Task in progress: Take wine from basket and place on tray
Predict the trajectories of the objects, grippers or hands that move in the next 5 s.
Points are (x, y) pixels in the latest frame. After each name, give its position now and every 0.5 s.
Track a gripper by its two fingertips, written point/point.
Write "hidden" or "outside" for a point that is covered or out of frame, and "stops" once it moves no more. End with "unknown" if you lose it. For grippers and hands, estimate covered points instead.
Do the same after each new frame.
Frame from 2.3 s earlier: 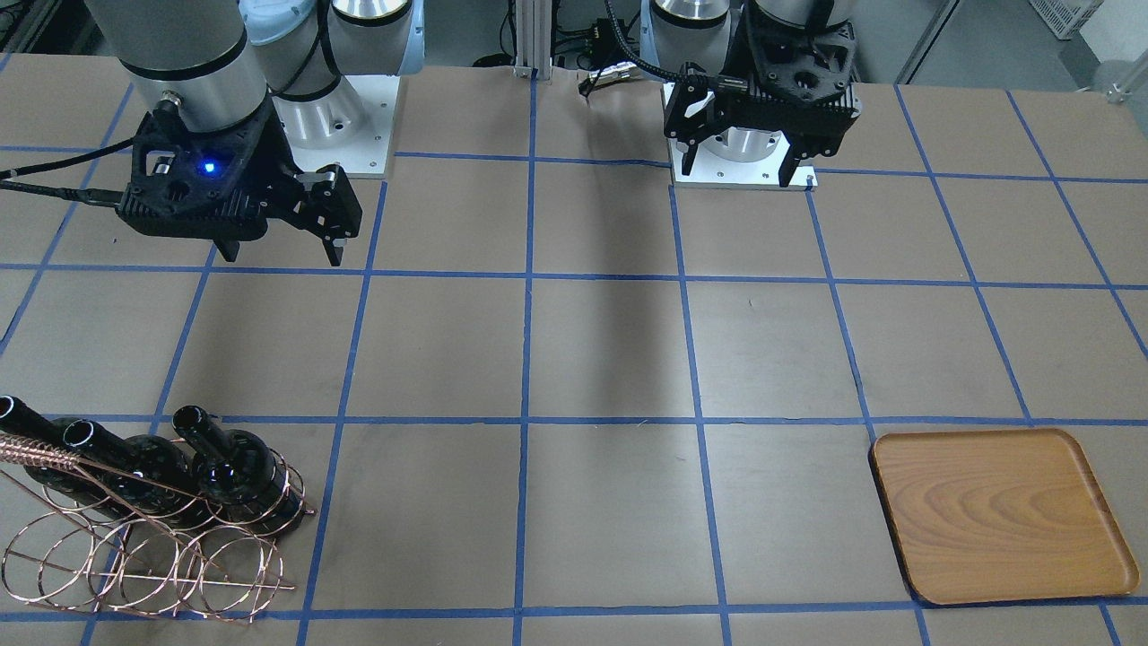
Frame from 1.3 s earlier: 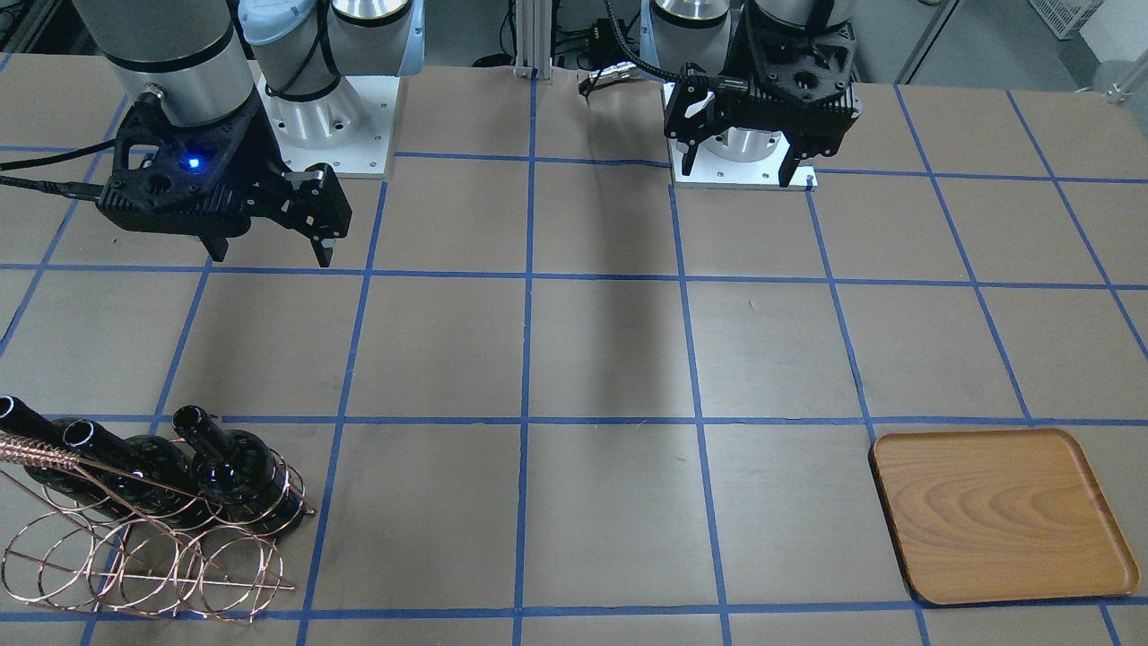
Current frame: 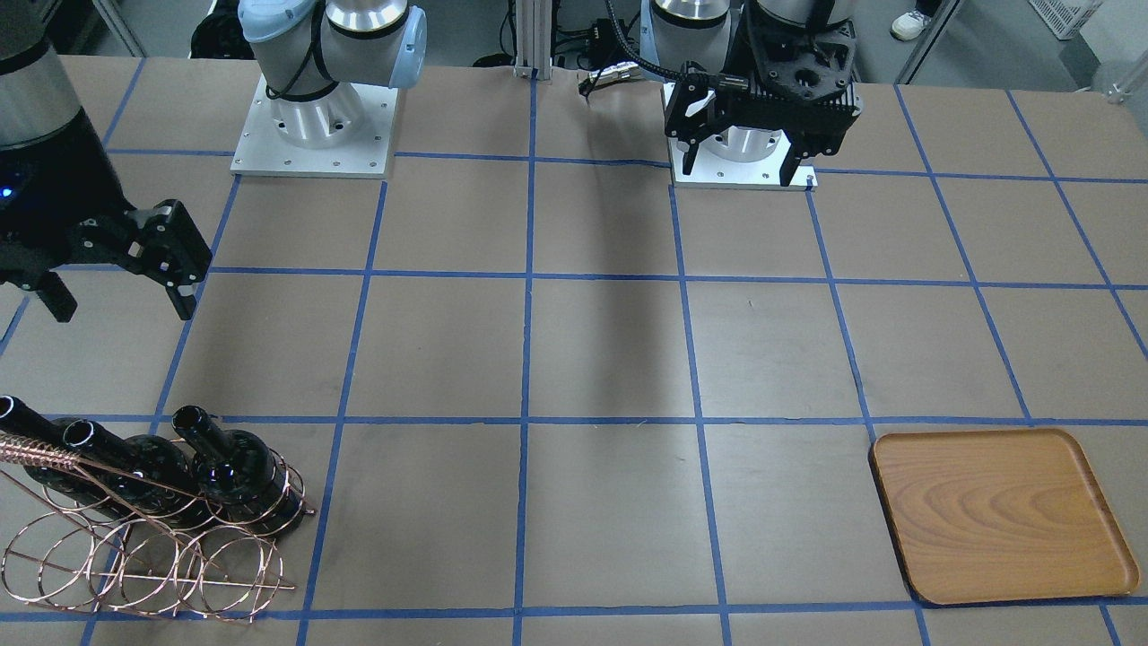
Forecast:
dark wine bottle: (149, 472) (149, 472) (149, 472) (149, 472) (148, 471) (147, 469) (135, 446) (128, 383) (180, 338) (327, 339) (452, 333)
robot's right gripper: (186, 316)/(74, 318) (140, 386)/(42, 393) (137, 434)/(62, 438) (133, 444)/(65, 448) (120, 449)/(84, 450) (116, 445)/(81, 446) (96, 418)/(60, 419) (76, 316)/(36, 317) (116, 253)/(77, 252) (301, 262)/(266, 258) (475, 277)/(444, 272)

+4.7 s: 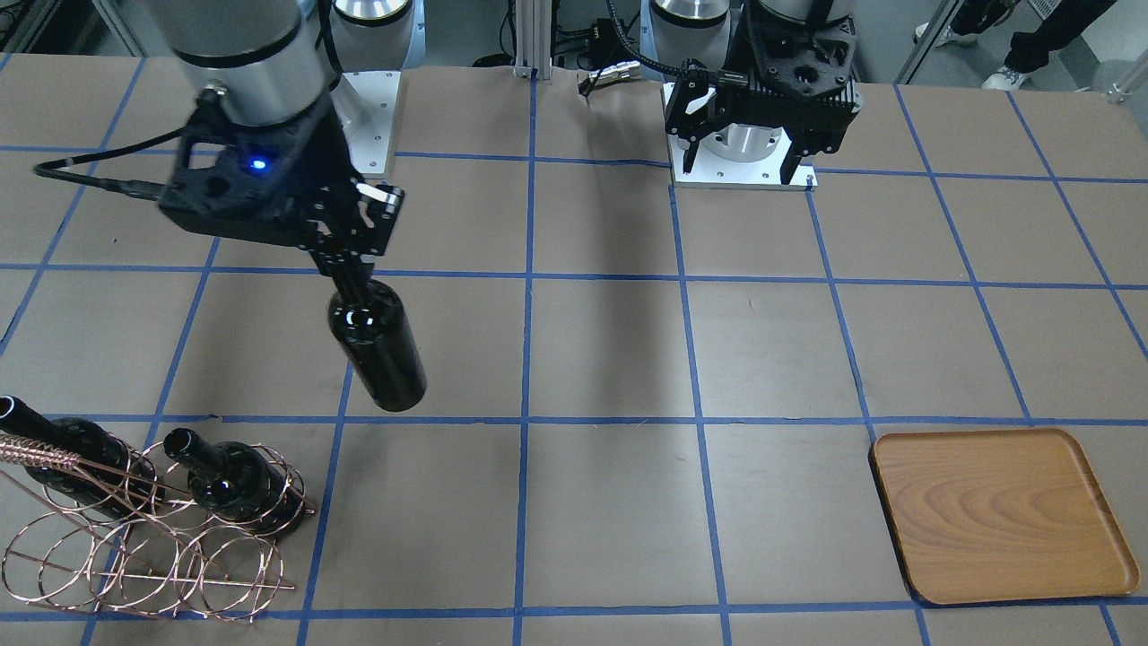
dark wine bottle: (373, 339) (487, 330) (573, 322) (593, 319) stops
robot's left gripper: (781, 178)/(693, 167) (782, 177)/(694, 166) (783, 176)/(695, 165) (784, 175)/(695, 164) (783, 175)/(694, 164) (783, 175)/(694, 164) (777, 180)/(689, 176) (691, 200)/(603, 199) (626, 225)/(539, 222) (669, 263)/(587, 266) (660, 280)/(588, 287)
robot's right gripper: (360, 272)/(327, 268) (512, 274)/(483, 268) (596, 267)/(570, 261) (614, 266)/(588, 259) (617, 266)/(581, 257) (624, 270)/(551, 255) (561, 302)/(482, 287) (433, 320)/(346, 308) (331, 304)/(238, 295) (323, 301)/(227, 297) (324, 298)/(227, 296)

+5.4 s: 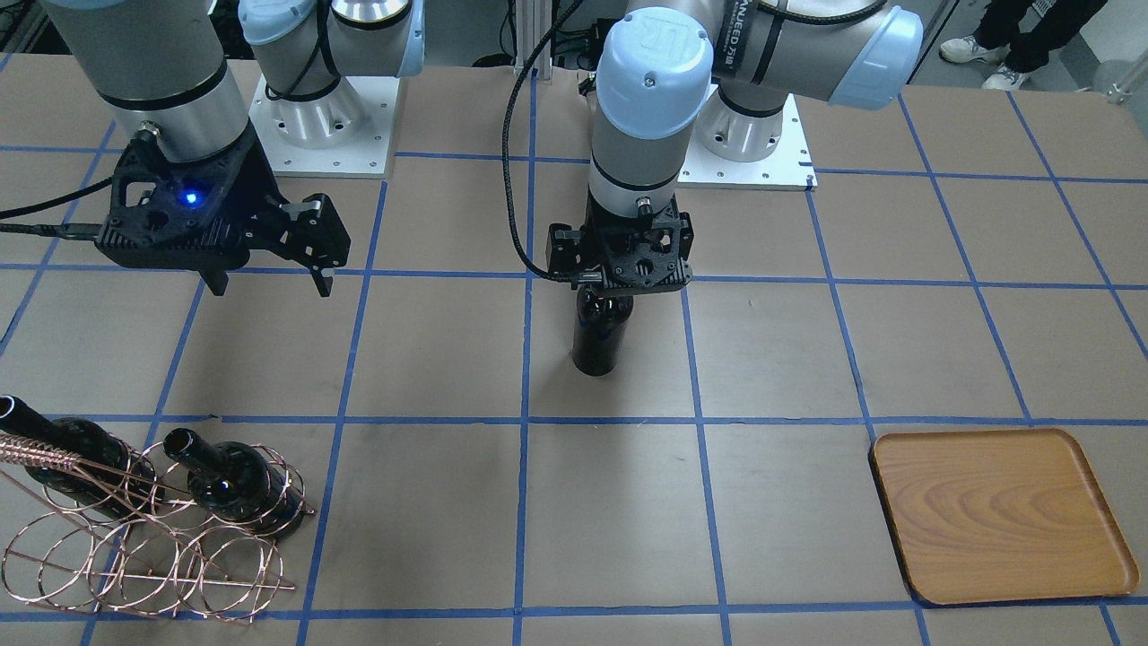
robot's left gripper: (649, 274)/(578, 281) (640, 266)/(574, 272) (632, 260)/(584, 264) (620, 262)/(598, 264) (620, 264)/(598, 266) (612, 271)/(603, 271) (620, 277)/(595, 279) (636, 290)/(580, 295) (642, 298)/(589, 302) (636, 296)/(593, 300) (630, 293)/(603, 295)

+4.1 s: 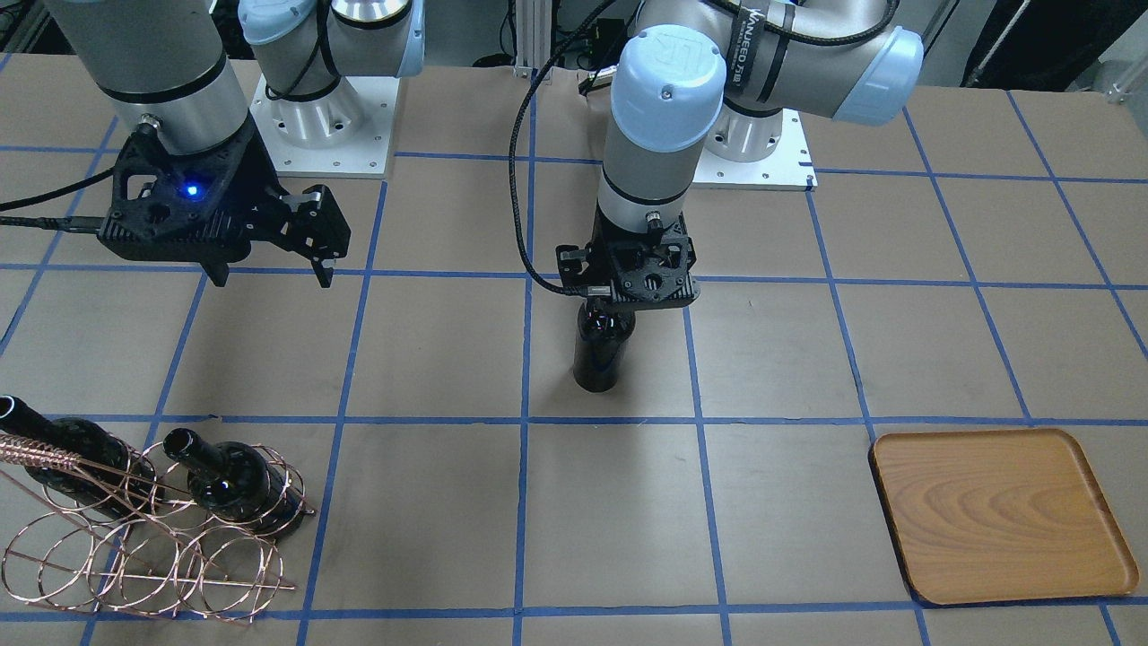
dark wine bottle: (603, 336) (607, 337) (611, 338) (677, 352) (814, 379) (952, 406) (1048, 432) (1068, 455) (1087, 477) (1083, 491) (1083, 492)
robot's left gripper: (641, 298)/(590, 302) (635, 295)/(594, 299) (631, 292)/(605, 294) (667, 297)/(641, 299) (849, 319)/(821, 320) (1048, 345)/(1017, 344) (1143, 397)/(1113, 394) outside/(1138, 421) outside/(1140, 434) outside/(1129, 434) outside

